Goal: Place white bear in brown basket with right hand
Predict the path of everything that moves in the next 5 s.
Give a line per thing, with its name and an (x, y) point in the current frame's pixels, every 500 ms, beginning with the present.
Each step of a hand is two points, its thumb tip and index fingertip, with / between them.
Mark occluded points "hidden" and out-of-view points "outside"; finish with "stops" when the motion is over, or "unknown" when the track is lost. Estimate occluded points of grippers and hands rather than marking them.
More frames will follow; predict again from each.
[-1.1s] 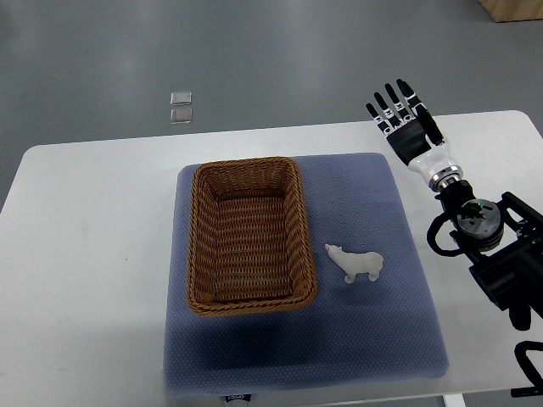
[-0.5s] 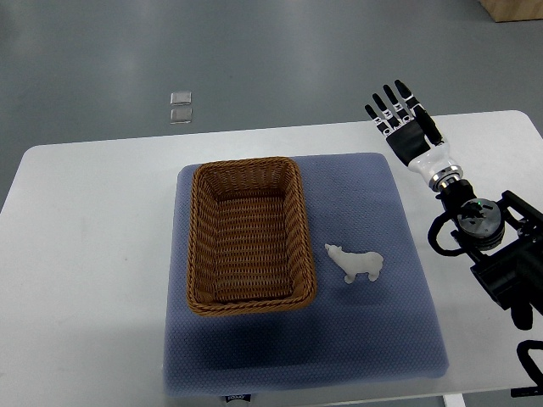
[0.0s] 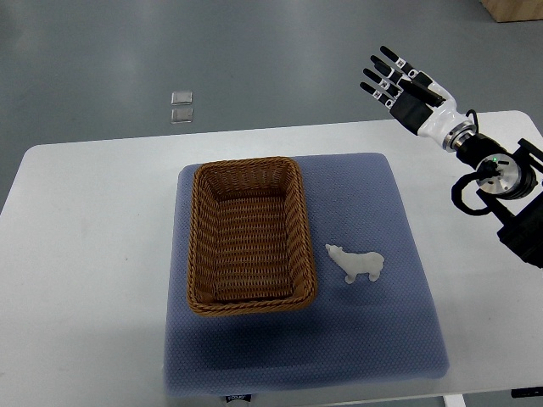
white toy bear: (356, 263) (356, 263) (356, 263) (356, 263) (356, 263) (356, 263) (359, 253) (373, 205) (388, 158) (382, 115) (292, 152)
black and white robot hand: (401, 82)/(383, 48) (355, 118)/(333, 75) (326, 161)/(297, 115) (334, 205)/(304, 158) (348, 241)/(324, 190) (357, 272)/(331, 218) (358, 270)/(335, 223) (371, 221)/(352, 180) (384, 171)/(369, 137) (378, 127)/(364, 94) (289, 163)/(276, 134)

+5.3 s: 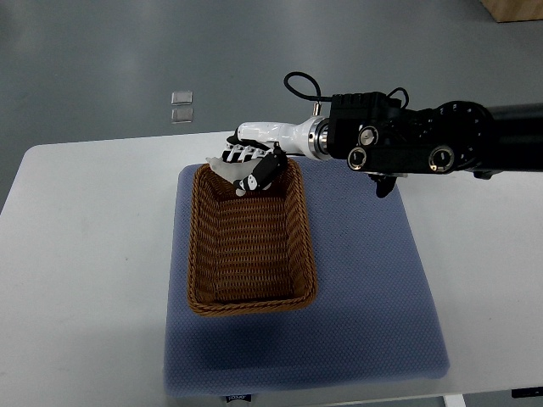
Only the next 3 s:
white toy bear: (238, 174) (232, 191) (227, 209) (221, 226) stops
black and white robot hand: (236, 184)/(224, 158) (237, 174)/(224, 142) (238, 164)/(223, 126) (239, 154)/(223, 110) (294, 137)/(277, 98) (350, 120)/(330, 86) (394, 106)/(372, 76)

